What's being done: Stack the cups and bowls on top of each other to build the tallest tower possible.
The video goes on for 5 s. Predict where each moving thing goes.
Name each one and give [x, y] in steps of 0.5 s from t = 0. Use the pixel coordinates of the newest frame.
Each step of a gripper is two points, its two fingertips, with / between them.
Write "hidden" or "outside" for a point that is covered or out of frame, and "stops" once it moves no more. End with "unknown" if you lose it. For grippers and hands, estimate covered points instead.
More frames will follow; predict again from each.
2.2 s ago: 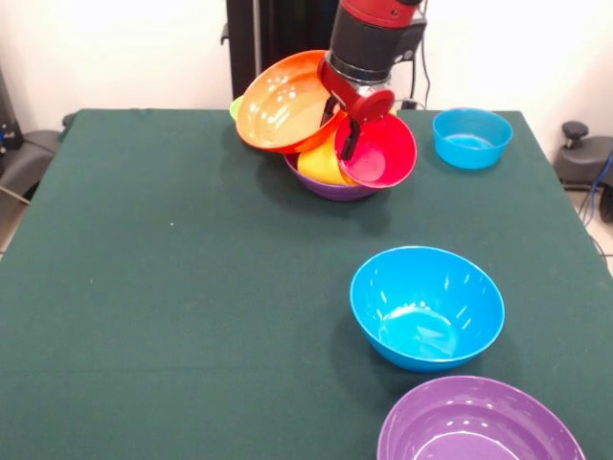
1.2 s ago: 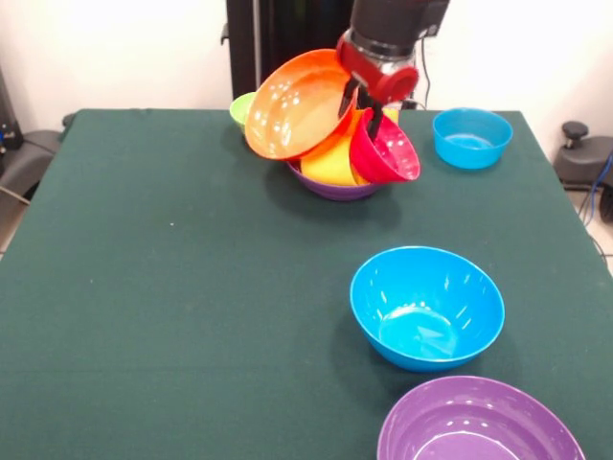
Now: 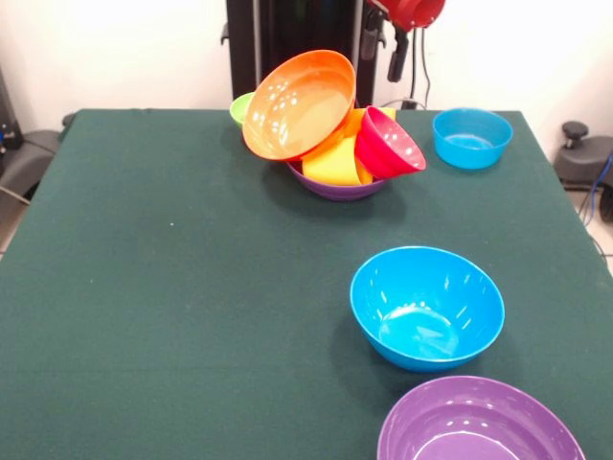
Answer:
gripper: [389, 78]/[369, 61] [383, 95]/[364, 78] [370, 118]/[349, 101] [342, 122]/[322, 106] [314, 151]/[293, 134] [303, 211]/[280, 192] [308, 247]/[286, 227] [325, 247]/[302, 228] [341, 237]/[315, 219] [355, 247]/[326, 230] [387, 266]/[355, 250]

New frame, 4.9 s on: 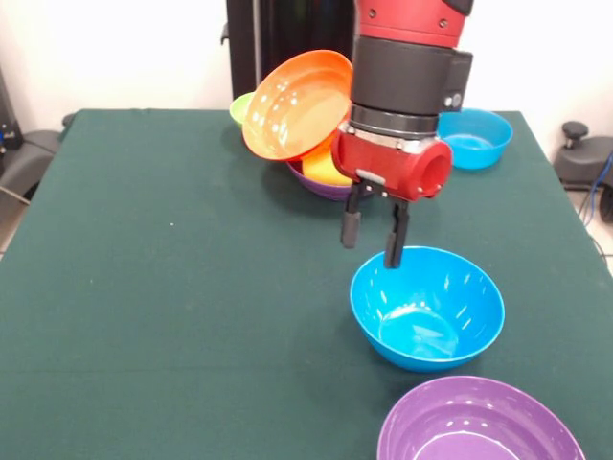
large blue bowl: [427, 309] [427, 309] [427, 309] [427, 309] [425, 308] [417, 306] [418, 306] [415, 306] [408, 337] [402, 348] [390, 291]
gripper: [380, 264]/[349, 248] [400, 274]/[368, 258] [384, 278]/[356, 262] [377, 283]/[350, 267] [375, 304]/[349, 288] [378, 312]/[353, 296] [378, 315]/[353, 299] [378, 316]/[352, 300] [366, 325]/[365, 324] [360, 332]/[359, 331] [345, 283]/[345, 283]

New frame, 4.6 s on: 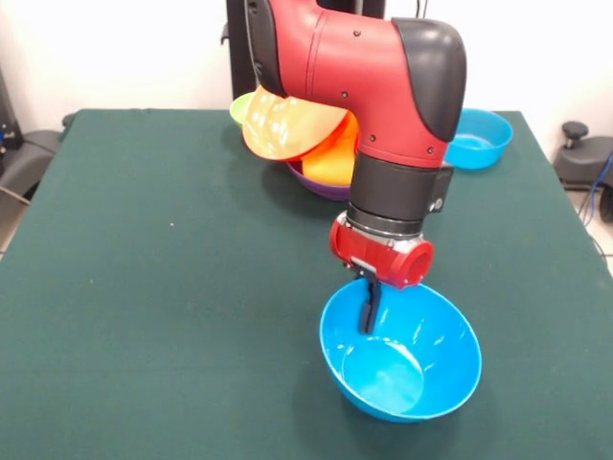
large blue bowl: [400, 349] [387, 276] [357, 173] [361, 92] [349, 36] [285, 11] [275, 9] [298, 23] [307, 50] [311, 75] [315, 84]
orange bowl: [299, 105] [299, 105] [299, 105] [299, 105] [299, 105] [299, 105] [299, 105] [299, 105] [299, 105] [298, 107] [287, 117]
gripper: [357, 330]/[357, 330] [335, 251]/[335, 251] [302, 150]/[302, 150] [315, 83]/[315, 83] [323, 27]/[323, 27] outside outside [269, 10]/[269, 10] [276, 39]/[276, 39] [280, 64]/[280, 64] [291, 73]/[291, 73]

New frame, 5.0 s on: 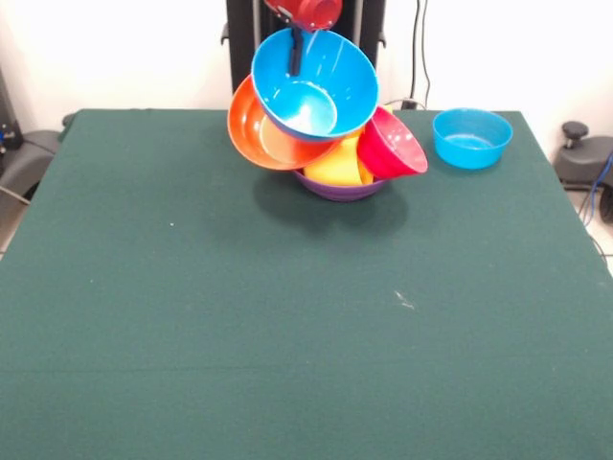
large blue bowl: [315, 84] [308, 86] [328, 84] [351, 76] [350, 74] [333, 78] [280, 91] [276, 93] [260, 103] [229, 169] [227, 166]
orange bowl: [287, 117] [286, 121] [294, 111] [306, 103] [309, 100] [314, 99] [279, 114] [277, 114] [267, 123] [263, 160] [263, 161]
small pink bowl: [391, 144] [391, 144] [392, 143] [397, 138] [400, 137] [402, 129] [383, 145] [378, 144] stops
gripper: [291, 73]/[291, 73] [289, 74]/[289, 74] [306, 73]/[306, 73] [328, 66]/[328, 66] [327, 63]/[327, 63] [315, 66]/[311, 64] [309, 72]/[293, 59] [304, 70]/[288, 58] [298, 43]/[281, 30] outside outside

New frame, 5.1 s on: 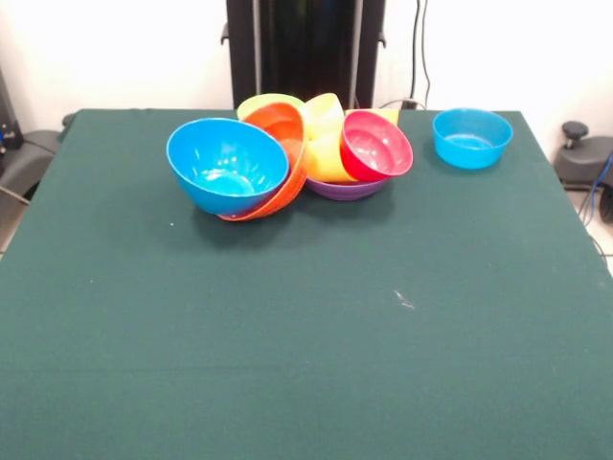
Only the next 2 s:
gripper: outside [278, 69]/[258, 57] [274, 150]/[253, 136] [254, 178]/[234, 163] [238, 204]/[219, 189]

